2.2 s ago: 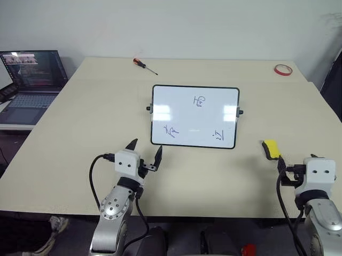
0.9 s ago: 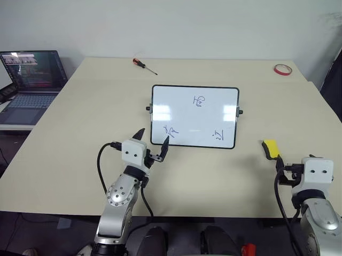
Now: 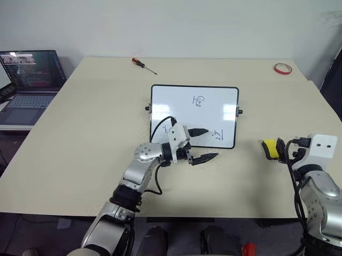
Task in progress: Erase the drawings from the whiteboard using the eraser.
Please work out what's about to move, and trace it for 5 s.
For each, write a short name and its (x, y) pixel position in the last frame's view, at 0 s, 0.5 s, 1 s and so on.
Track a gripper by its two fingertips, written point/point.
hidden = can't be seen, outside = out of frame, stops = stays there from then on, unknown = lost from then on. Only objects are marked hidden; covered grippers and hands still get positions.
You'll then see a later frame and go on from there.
yellow and black eraser: (271, 150) (271, 150) (271, 150) (271, 150) (271, 150) (271, 150) (273, 145) (268, 126) (237, 102) (213, 102) (200, 103)
left gripper: (209, 131)/(219, 154) (213, 131)/(222, 156) (215, 133)/(223, 158) (216, 135)/(224, 160) (216, 137)/(224, 162) (216, 137)/(224, 162) (212, 129)/(223, 152) (196, 117)/(212, 136) (177, 116)/(196, 130) stops
right gripper: (279, 138)/(306, 140) (270, 139)/(296, 139) (265, 141)/(291, 140) (261, 143)/(288, 140) (258, 143)/(285, 141) (260, 142)/(280, 141) (264, 138)/(278, 137) (259, 121)/(273, 120) (228, 98)/(244, 98) (205, 101)/(220, 98) (193, 103)/(206, 99)

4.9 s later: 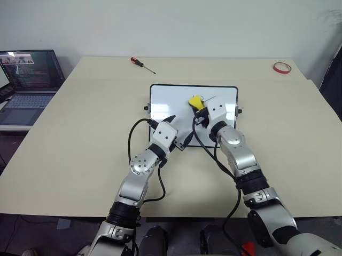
yellow and black eraser: (198, 105) (206, 97) (190, 105) (195, 99) (192, 104) (200, 96) (219, 99) (212, 99) (205, 99) (209, 106) (219, 119)
left gripper: (176, 116)/(194, 130) (175, 116)/(195, 130) (177, 115)/(196, 129) (178, 116)/(197, 130) (179, 116)/(198, 130) (178, 117)/(197, 132) (180, 117)/(199, 132) (180, 118)/(199, 132) (180, 118)/(199, 133) (181, 120)/(199, 135) (184, 128)/(200, 146)
right gripper: (190, 105)/(204, 101) (200, 99)/(212, 94) (183, 106)/(195, 100) (189, 100)/(201, 95) (186, 106)/(198, 100) (194, 97)/(206, 91) (213, 100)/(225, 94) (206, 100)/(217, 94) (199, 100)/(210, 94) (202, 107)/(215, 102) (211, 118)/(226, 114)

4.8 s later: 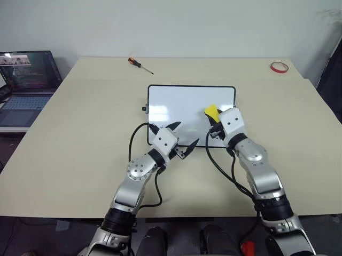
yellow and black eraser: (213, 114) (229, 126) (222, 136) (223, 140) (234, 136) (222, 150) (224, 145) (224, 138) (225, 132) (224, 134) (217, 131)
left gripper: (181, 122)/(199, 139) (188, 138)/(201, 157) (187, 137)/(201, 156) (185, 135)/(200, 155) (185, 135)/(200, 155) (185, 135)/(200, 155) (185, 135)/(200, 155) (187, 134)/(202, 153) (188, 133)/(203, 153) (182, 135)/(198, 153) (166, 136)/(184, 150)
right gripper: (205, 114)/(220, 109) (220, 125)/(235, 121) (214, 136)/(227, 131) (216, 142)/(228, 136) (228, 138)/(240, 132) (215, 152)/(226, 144) (218, 147)/(228, 139) (219, 140)/(228, 132) (219, 135)/(229, 127) (218, 137)/(228, 129) (211, 133)/(220, 125)

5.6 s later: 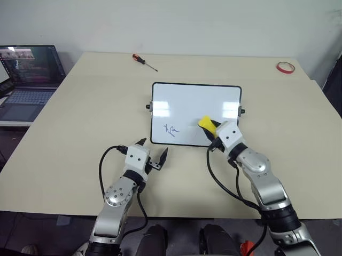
yellow and black eraser: (208, 126) (179, 118) (171, 124) (171, 141) (178, 142) (183, 127) (200, 124) (242, 122) (269, 147) (271, 154) (270, 157)
left gripper: (146, 138)/(168, 147) (143, 138)/(164, 146) (145, 137)/(166, 145) (146, 135)/(168, 144) (148, 133)/(170, 142) (150, 132)/(172, 141) (158, 128)/(180, 140) (192, 118)/(209, 139) (218, 137)/(225, 161) (221, 143)/(226, 168) (221, 142)/(225, 168)
right gripper: (203, 128)/(211, 119) (173, 120)/(181, 111) (167, 127)/(173, 118) (167, 145)/(173, 135) (173, 145)/(179, 135) (178, 131)/(184, 121) (195, 125)/(202, 117) (234, 122)/(247, 117) (260, 144)/(274, 141) (262, 149)/(276, 147) (261, 151)/(276, 149)

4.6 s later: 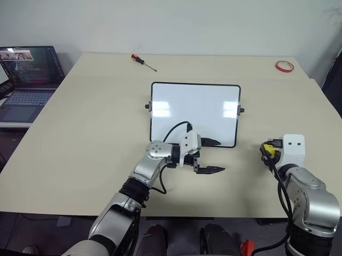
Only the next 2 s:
left gripper: (221, 143)/(225, 169) (221, 142)/(226, 167) (207, 132)/(217, 154) (166, 124)/(185, 136) (135, 133)/(159, 139)
right gripper: (261, 149)/(275, 147) (260, 151)/(277, 149) (260, 145)/(286, 144) (271, 143)/(300, 144) (278, 153)/(310, 156)

